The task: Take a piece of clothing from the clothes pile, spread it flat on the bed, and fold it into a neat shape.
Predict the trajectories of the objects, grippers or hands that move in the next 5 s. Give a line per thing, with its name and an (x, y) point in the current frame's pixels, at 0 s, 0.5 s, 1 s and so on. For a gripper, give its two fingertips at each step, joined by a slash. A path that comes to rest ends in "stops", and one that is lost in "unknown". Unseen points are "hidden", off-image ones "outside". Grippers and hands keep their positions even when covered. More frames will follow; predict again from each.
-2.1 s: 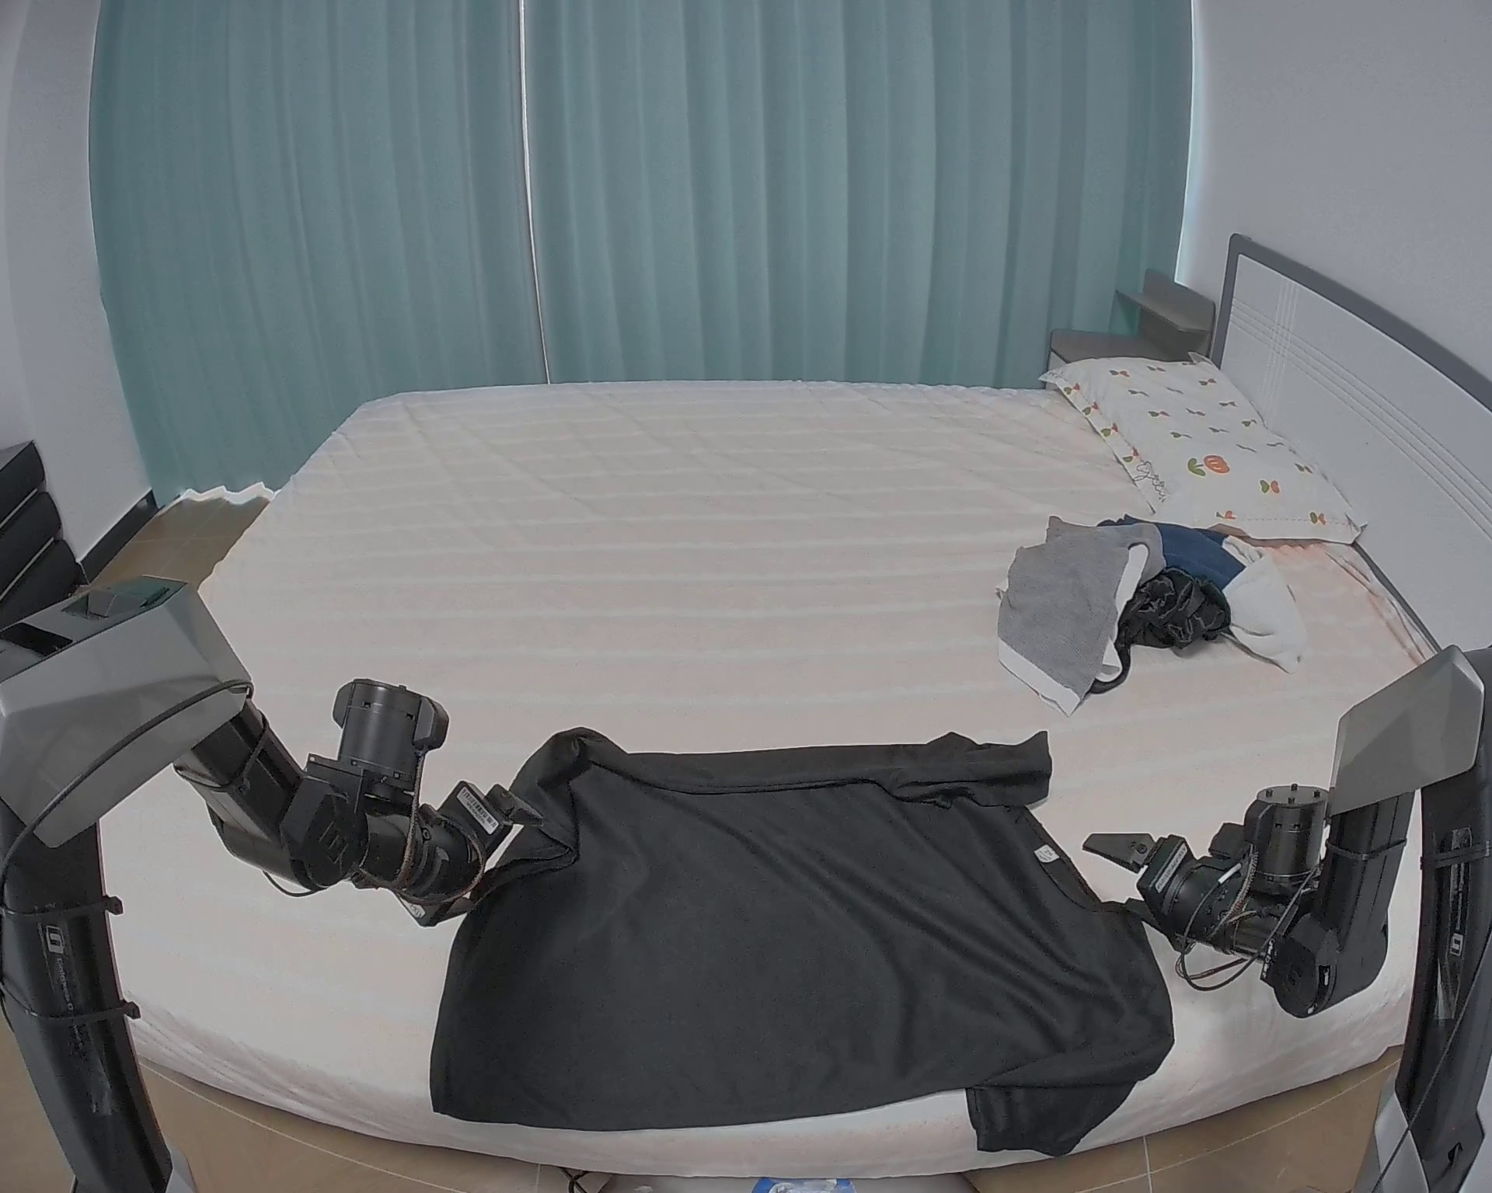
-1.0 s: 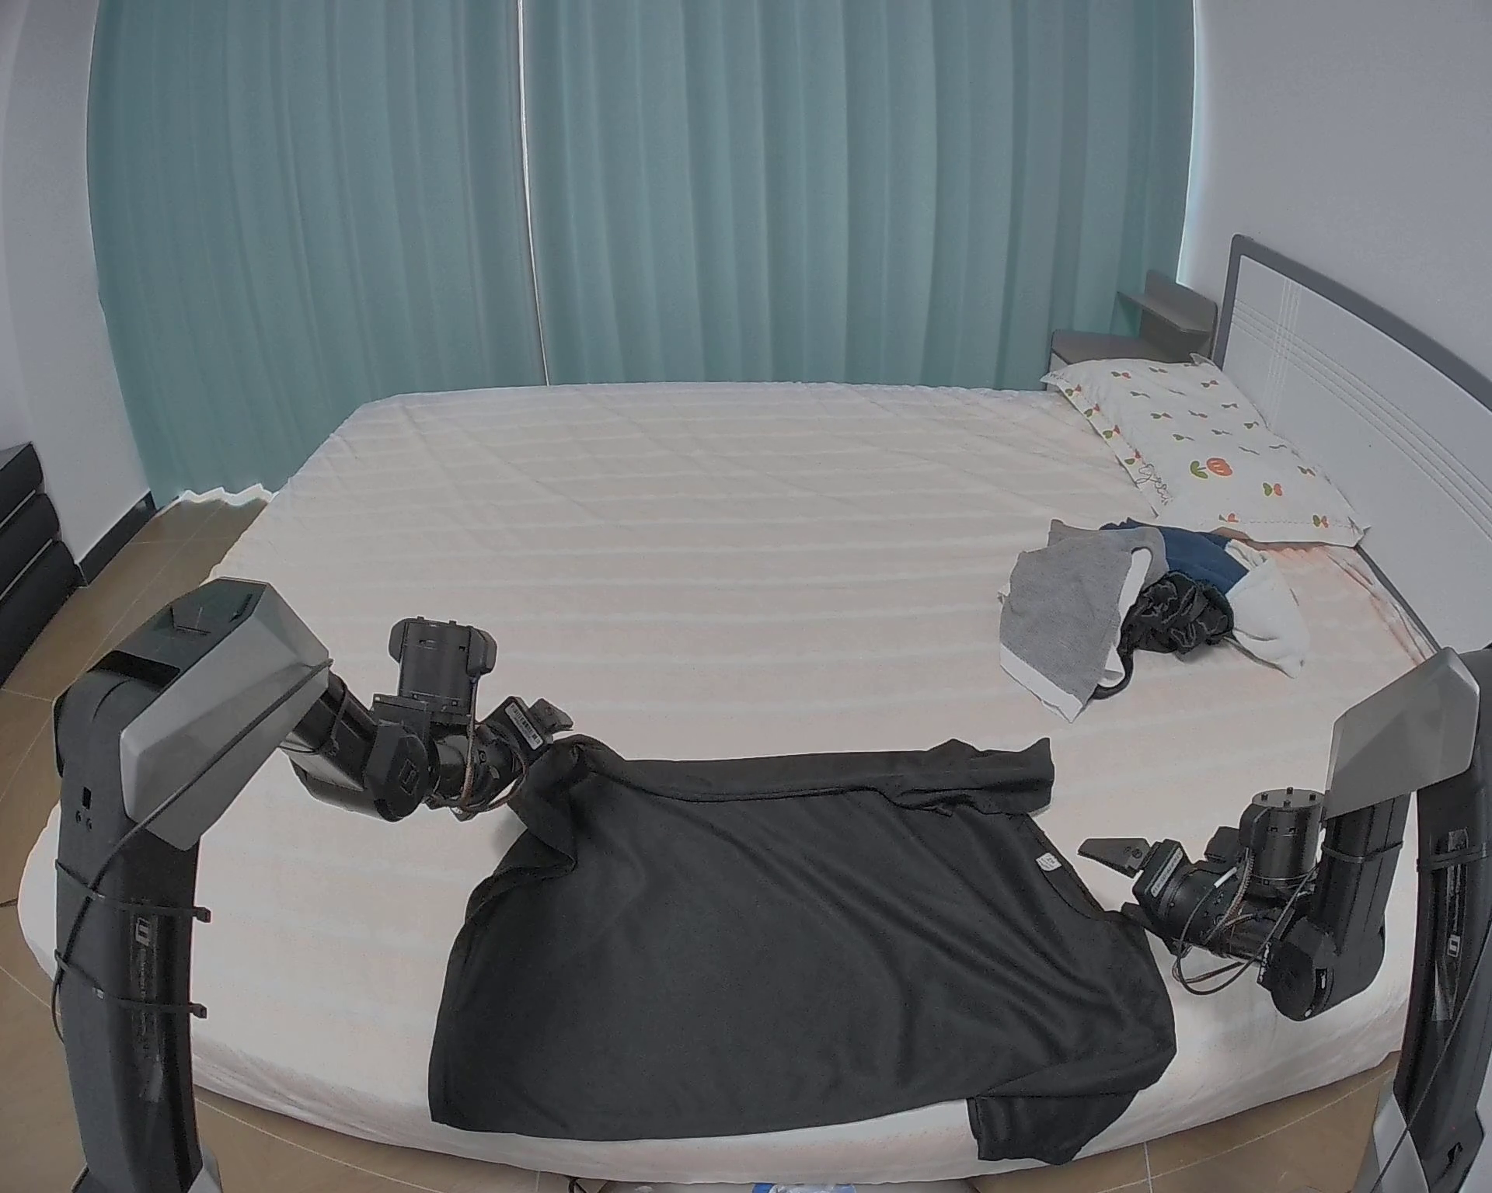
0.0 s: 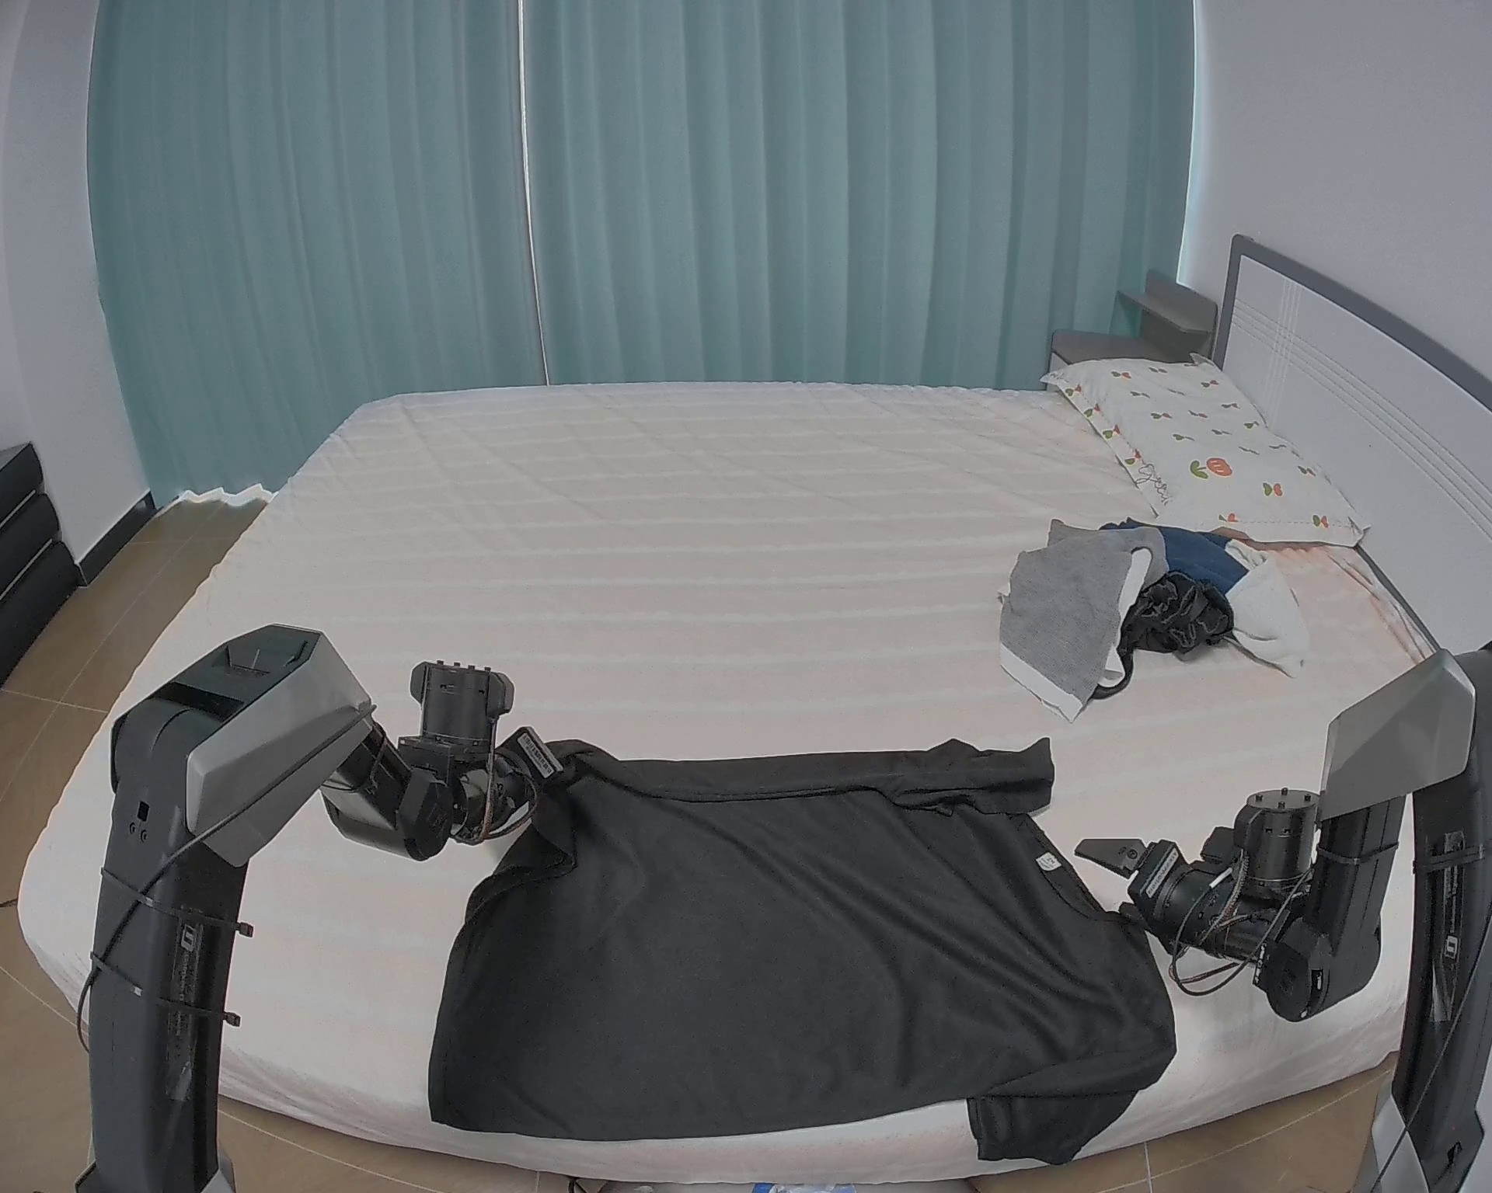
robot's left gripper: (528, 778)/(538, 769) (506, 714)/(509, 711) (489, 721)/(494, 715) (463, 762)/(509, 690) (454, 747)/(488, 665) (452, 754)/(490, 673) (454, 754)/(494, 674) (457, 754)/(498, 675) stops
robot's right gripper: (1084, 841)/(1125, 899) (1082, 844)/(1123, 902) (1081, 845)/(1123, 903) (1084, 832)/(1125, 891) (1054, 773)/(1107, 832) (974, 721)/(1037, 773) (1012, 688)/(1015, 692) (996, 639)/(1035, 675) (968, 623)/(1028, 675) (936, 691)/(1000, 739) (940, 679)/(1001, 727)

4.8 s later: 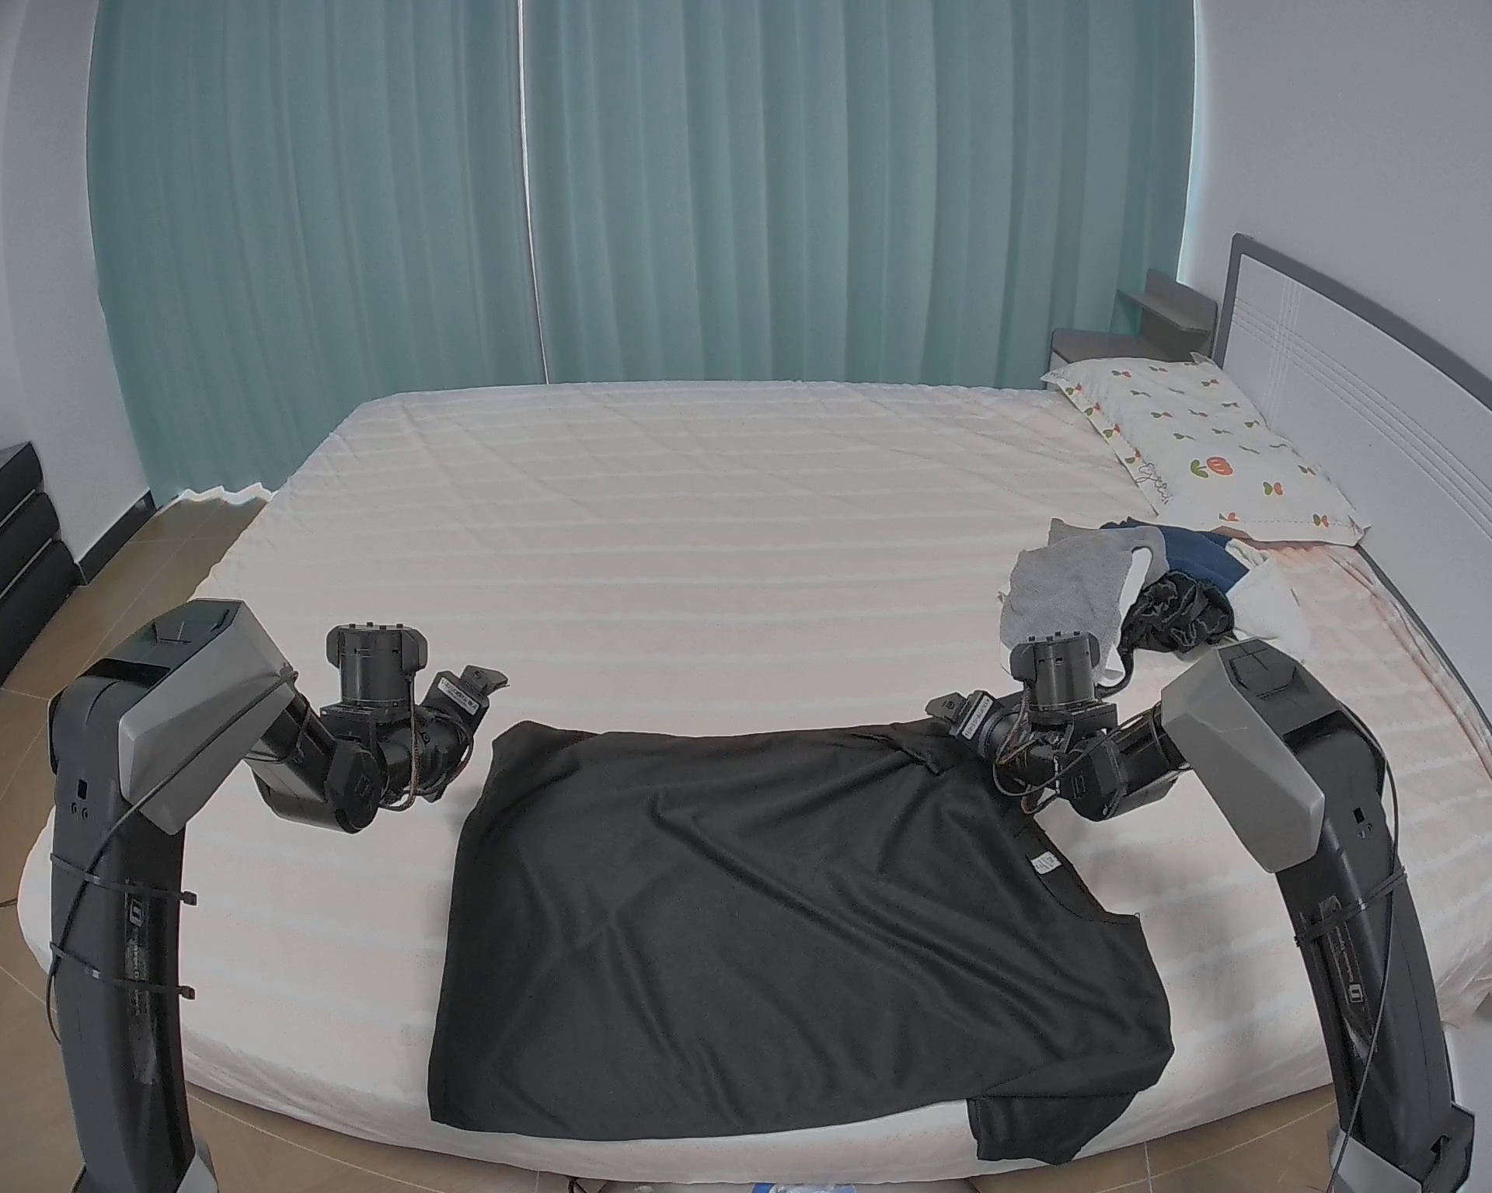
black T-shirt: (786, 927) (789, 922) (790, 920) (790, 920) (790, 920) (793, 920) (797, 918) (797, 918) (797, 918) (795, 907) (791, 867)
robot's left gripper: (460, 758)/(503, 681) (460, 759)/(502, 681) (460, 759)/(502, 681) (460, 759)/(502, 681) (460, 758)/(503, 680) (460, 758)/(503, 680) (460, 758)/(503, 680) (460, 759)/(503, 681) (463, 776)/(507, 698) (458, 839)/(506, 757) (471, 878)/(518, 791)
robot's right gripper: (936, 701)/(1000, 748) (937, 596)/(990, 649) (948, 587)/(1006, 635) (999, 659)/(1062, 703) (1006, 704)/(1066, 745) (1039, 675)/(1043, 677) (1023, 670)/(1043, 682) (1017, 699)/(1082, 737) (1068, 776)/(1131, 820) (1111, 831)/(1162, 880) (1107, 864)/(1156, 912)

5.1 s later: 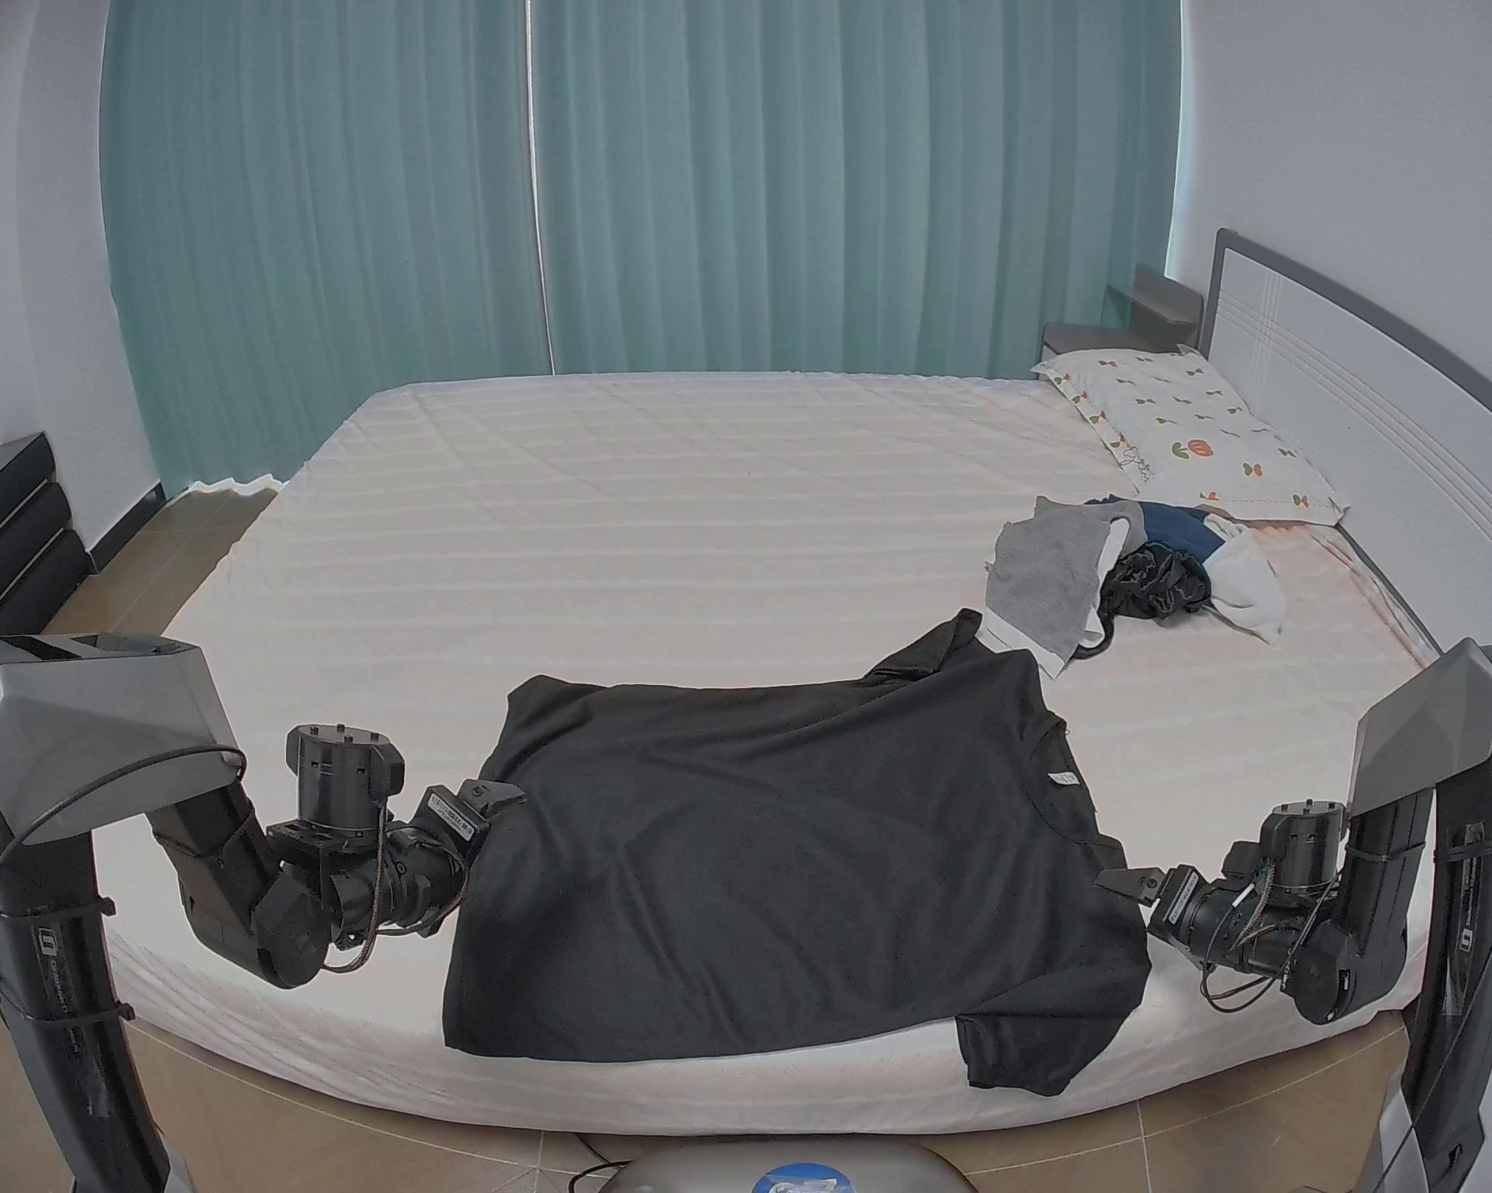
black T-shirt: (790, 858) (768, 856) (754, 850) (750, 838) (747, 825) stops
robot's left gripper: (473, 882)/(519, 795) (476, 887)/(524, 800) (475, 886)/(522, 799) (441, 900)/(503, 829) (435, 907)/(499, 840) (418, 897)/(480, 830) (405, 905)/(473, 847) (397, 930)/(471, 879) (396, 929)/(470, 879) (392, 954)/(473, 914) (394, 971)/(482, 950)
robot's right gripper: (1105, 872)/(1154, 919) (1101, 886)/(1150, 932) (1089, 889)/(1143, 929) (1049, 963)/(1115, 987) (1044, 969)/(1112, 988) (1017, 923)/(1082, 942) (1063, 937)/(1066, 938) (1067, 929)/(1070, 930) (1074, 965)/(1078, 966) (1082, 976)/(1086, 976) (1082, 976)/(1086, 976)

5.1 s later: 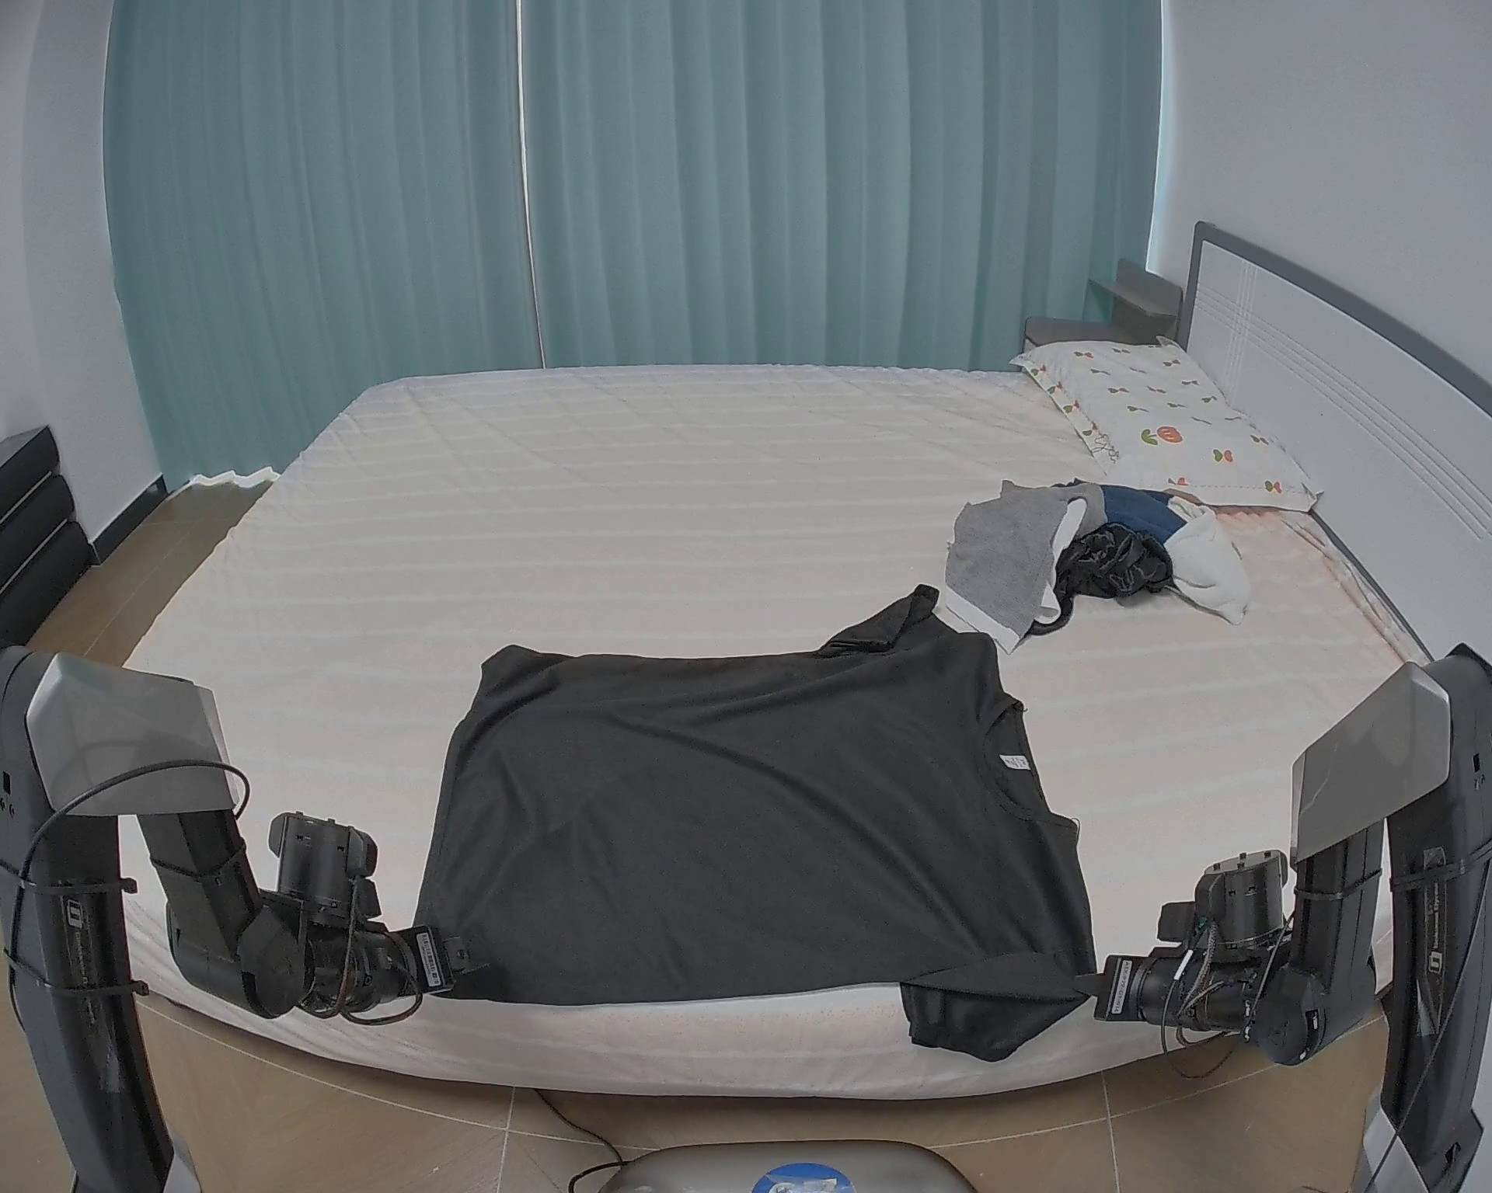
robot's left gripper: (395, 973)/(484, 956) (409, 966)/(501, 964) (419, 975)/(488, 977) (437, 974)/(441, 973) (414, 905)/(418, 903) (414, 869)/(418, 866) stops
robot's right gripper: (1082, 976)/(1086, 976) (1081, 977)/(1085, 977) (1081, 977)/(1085, 977) (1081, 973)/(1085, 973) (1088, 911)/(1092, 912) (1067, 855)/(1072, 856) (1054, 848)/(1116, 864) (1015, 890)/(1077, 900) (1018, 918)/(1087, 918) (1004, 920)/(1073, 918) (1052, 933)/(1055, 933)

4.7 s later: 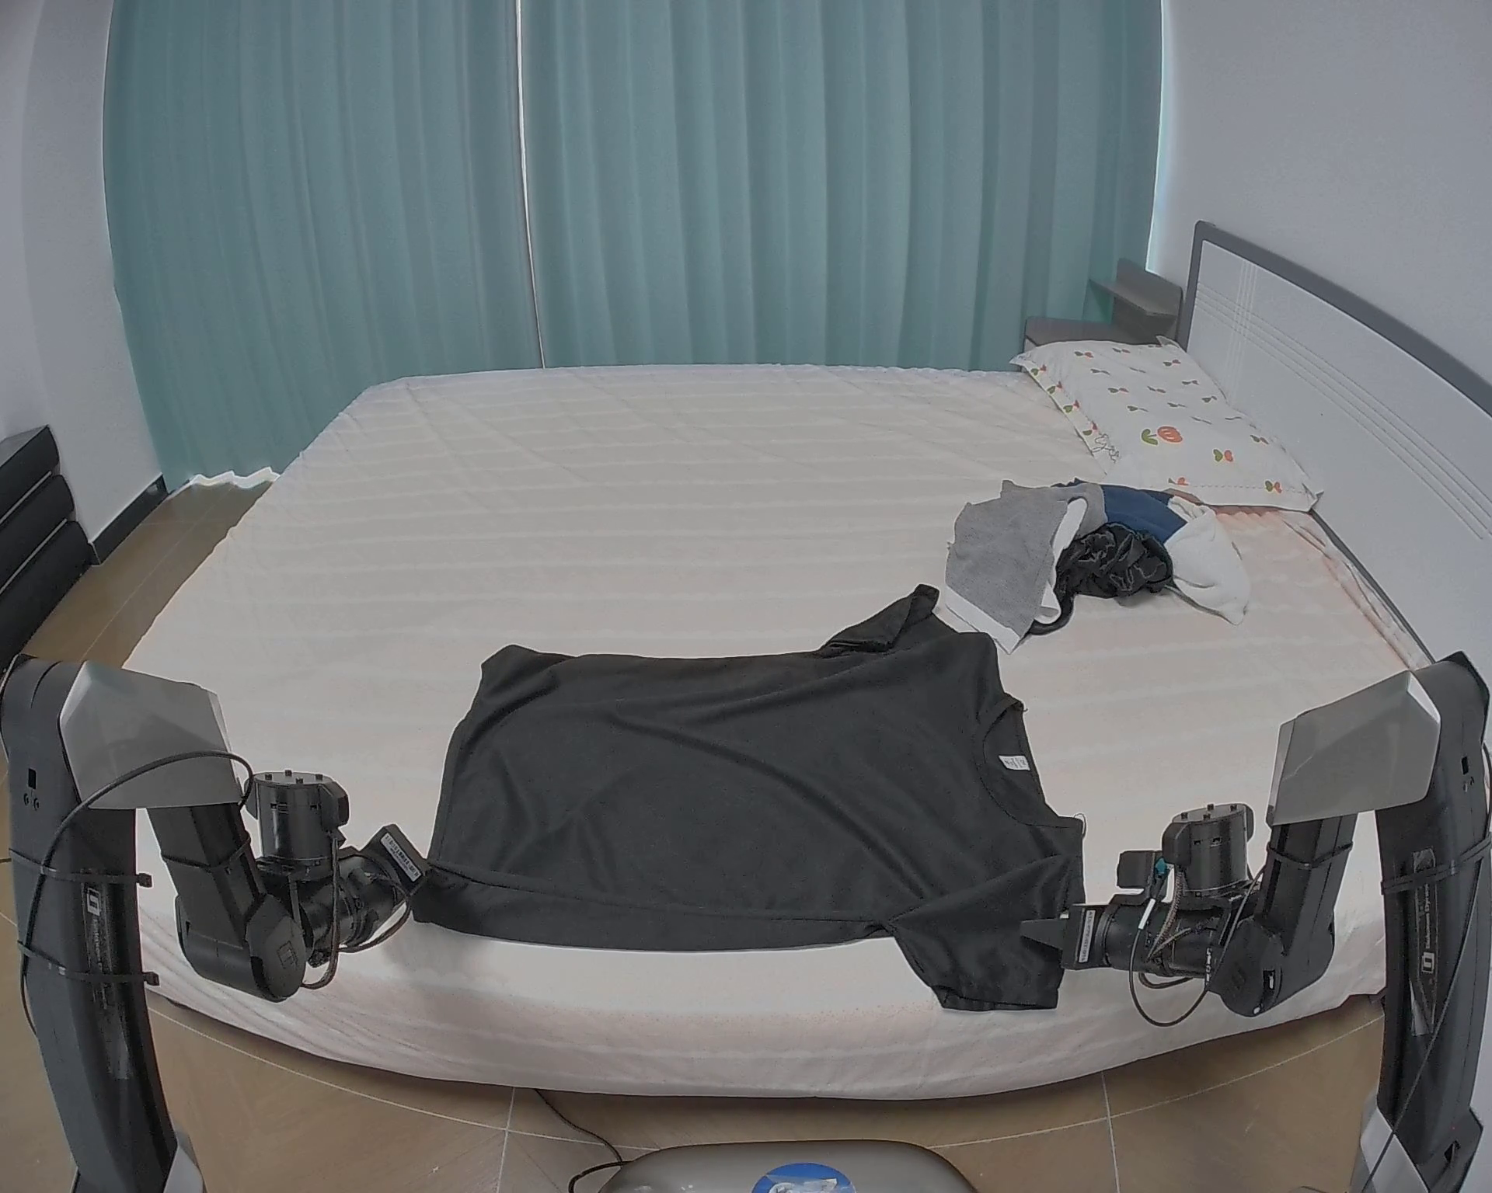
black T-shirt: (755, 797) (757, 801) (760, 805) (762, 814) (763, 823) (764, 833) (762, 844) (758, 857) (758, 859) (758, 858) (754, 844)
robot's left gripper: (418, 864)/(421, 861) (417, 867)/(420, 864) (403, 895)/(407, 893) (391, 922)/(396, 921) (378, 953)/(383, 953) (377, 967)/(382, 967) (377, 979)/(383, 980) (365, 1020)/(371, 1022) (355, 1051)/(360, 1054) (353, 1011)/(359, 1013) (365, 878)/(369, 876)
robot's right gripper: (1025, 918)/(1054, 917) (1068, 938)/(1072, 938) (1104, 948)/(1107, 948) (1107, 992)/(1111, 990) (1131, 1014)/(1135, 1012) (1130, 1017)/(1133, 1015) (1128, 1022)/(1131, 1020) (1128, 1043)/(1132, 1041) (1132, 1056)/(1135, 1054) (1133, 1020)/(1136, 1018) (1120, 919)/(1123, 919)

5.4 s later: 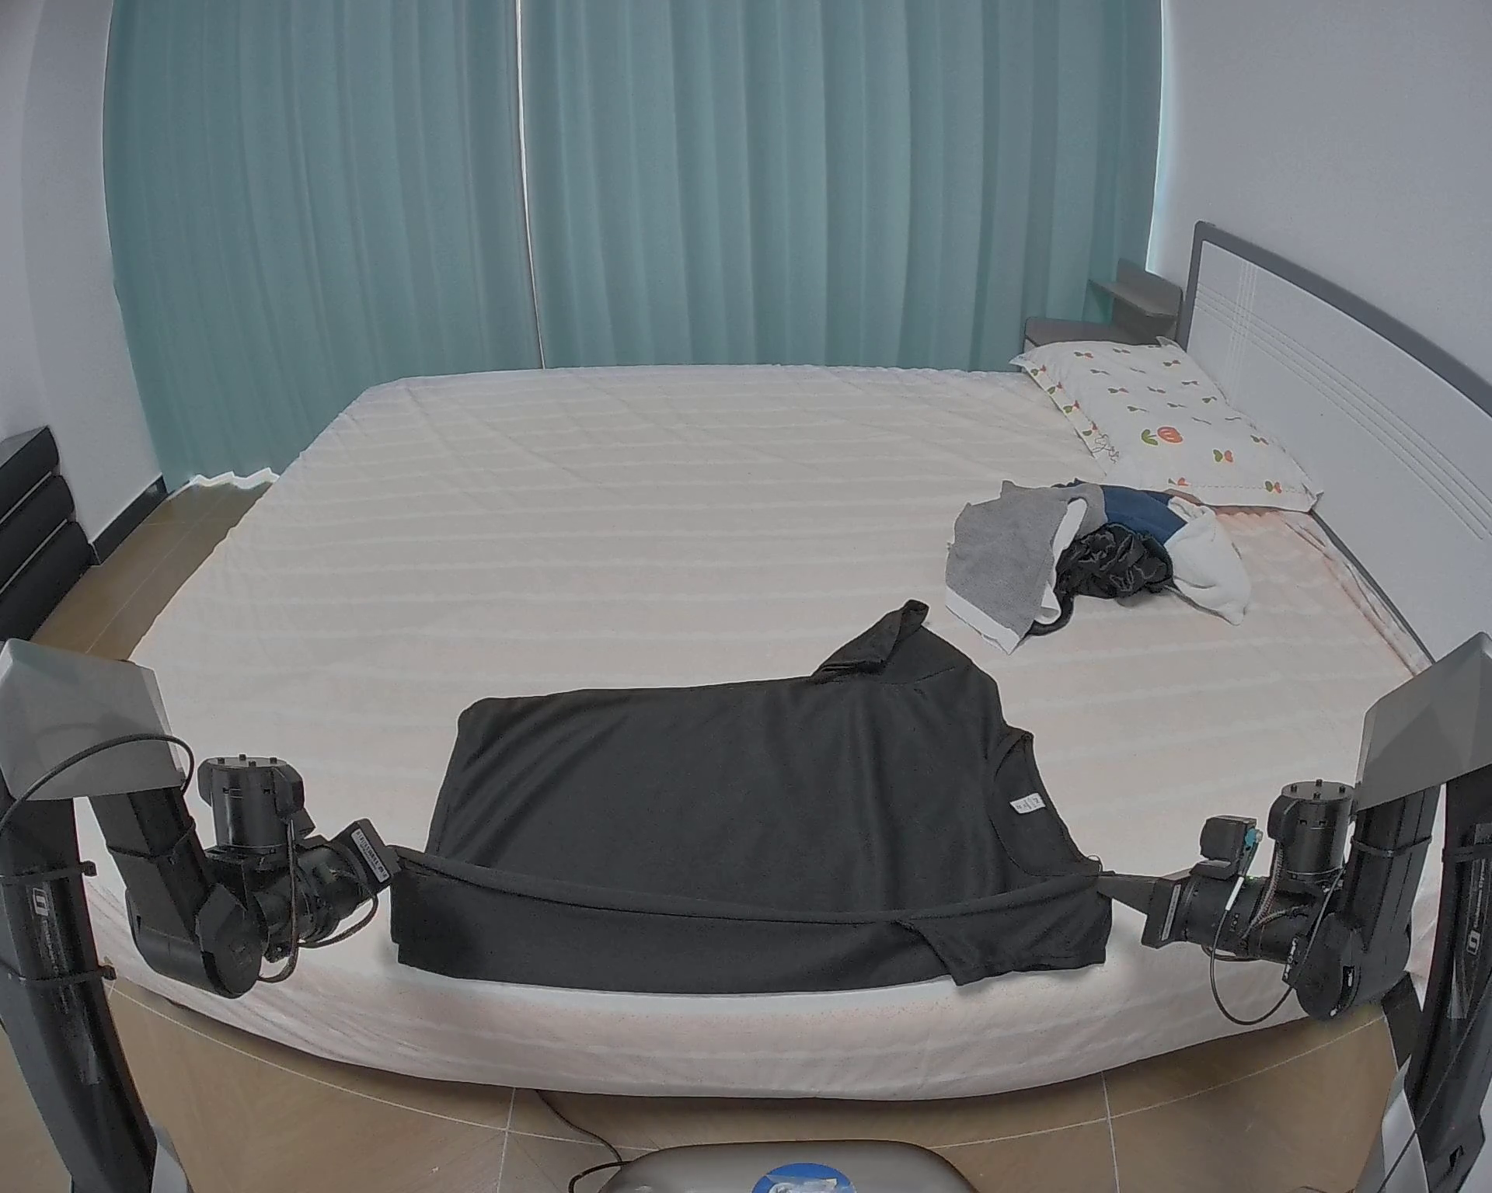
black T-shirt: (751, 829) (751, 825) (750, 822) (749, 818) (748, 816) (748, 816) (748, 816) (748, 860) (748, 877) stops
robot's left gripper: (388, 856)/(392, 853) (389, 843)/(393, 839) (377, 835)/(380, 831) (386, 823)/(389, 819) (409, 829)/(412, 826) (392, 863)/(447, 811) (374, 860)/(427, 793) (374, 875)/(426, 806) (381, 897)/(443, 840) (398, 898)/(466, 847) (398, 903)/(467, 854)
robot's right gripper: (1106, 874)/(1109, 873) (1096, 839)/(1099, 839) (1098, 824)/(1102, 824) (1085, 821)/(1088, 821) (1068, 828)/(1071, 828) (1038, 822)/(1094, 833) (1094, 813)/(1143, 856) (1097, 823)/(1140, 875) (1077, 868)/(1125, 913) (1057, 864)/(1109, 903) (1017, 861)/(1078, 885)

